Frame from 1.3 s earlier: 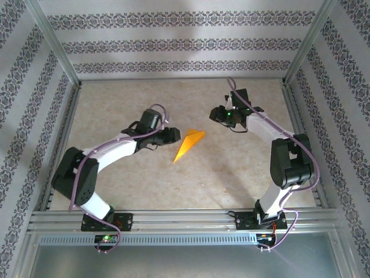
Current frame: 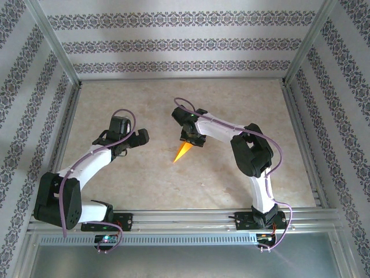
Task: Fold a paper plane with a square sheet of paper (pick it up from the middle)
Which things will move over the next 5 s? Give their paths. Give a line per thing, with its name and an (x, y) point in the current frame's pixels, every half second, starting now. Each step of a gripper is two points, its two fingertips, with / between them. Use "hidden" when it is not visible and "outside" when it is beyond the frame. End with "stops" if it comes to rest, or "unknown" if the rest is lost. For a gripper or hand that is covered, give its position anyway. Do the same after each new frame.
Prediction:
orange paper plane: (189, 142) (183, 138) (177, 134) (171, 129) (174, 134) (177, 138) stops
robot's left gripper: (126, 140)/(145, 136) (127, 141)/(145, 136) (127, 141)/(146, 136) (133, 135)/(150, 130) (150, 137)/(162, 131) (165, 142)/(170, 139) (169, 139)/(169, 139) (163, 142)/(163, 142) (161, 141)/(165, 138) (172, 142)/(178, 140) (173, 148)/(179, 146)
robot's right gripper: (188, 139)/(198, 143) (190, 141)/(195, 143) (190, 134)/(190, 134) (178, 126)/(178, 126) (182, 136)/(183, 136) (184, 137)/(184, 137) (184, 137)/(184, 137) (187, 139)/(187, 139) stops

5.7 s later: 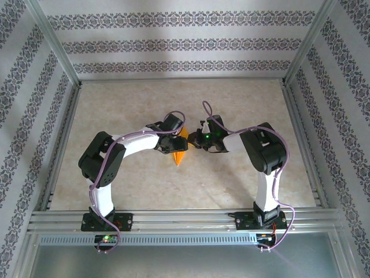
orange paper plane: (177, 141) (177, 141) (177, 141) (175, 140) (175, 139) (173, 140) (176, 129) (179, 112) stops
robot's left gripper: (175, 150)/(185, 148) (175, 151)/(185, 151) (175, 150)/(179, 150) (173, 148)/(174, 148) (171, 147)/(173, 147) (170, 150)/(172, 150) (171, 144)/(171, 144) (177, 120)/(177, 120) (177, 120)/(178, 120) (175, 120)/(179, 120) (173, 121)/(179, 120)
robot's right gripper: (186, 141)/(187, 141) (186, 141)/(187, 141) (186, 141)/(187, 141) (187, 136)/(190, 139) (194, 131)/(199, 134) (199, 132)/(205, 135) (202, 128)/(215, 133) (219, 122)/(236, 128) (217, 124)/(234, 129) (216, 125)/(233, 131) (215, 126)/(232, 132)

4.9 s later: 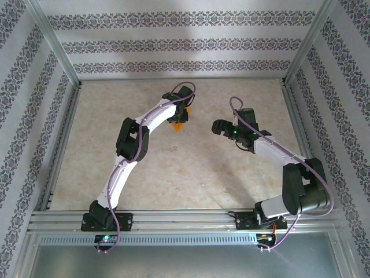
robot's left gripper: (173, 121)/(179, 120) (173, 120)/(179, 120) (173, 120)/(180, 120) (174, 119)/(181, 119) (172, 116)/(181, 116) (149, 97)/(166, 95) (90, 138)/(111, 129) (89, 140)/(110, 133) (103, 132)/(123, 130) (106, 132)/(125, 131) (106, 131)/(125, 129)
robot's right gripper: (216, 126)/(232, 132) (215, 127)/(232, 132) (215, 128)/(231, 133) (214, 127)/(230, 133) (214, 126)/(230, 132) (225, 112)/(243, 117) (249, 120)/(271, 125) (246, 125)/(266, 128) (237, 126)/(257, 126) stops

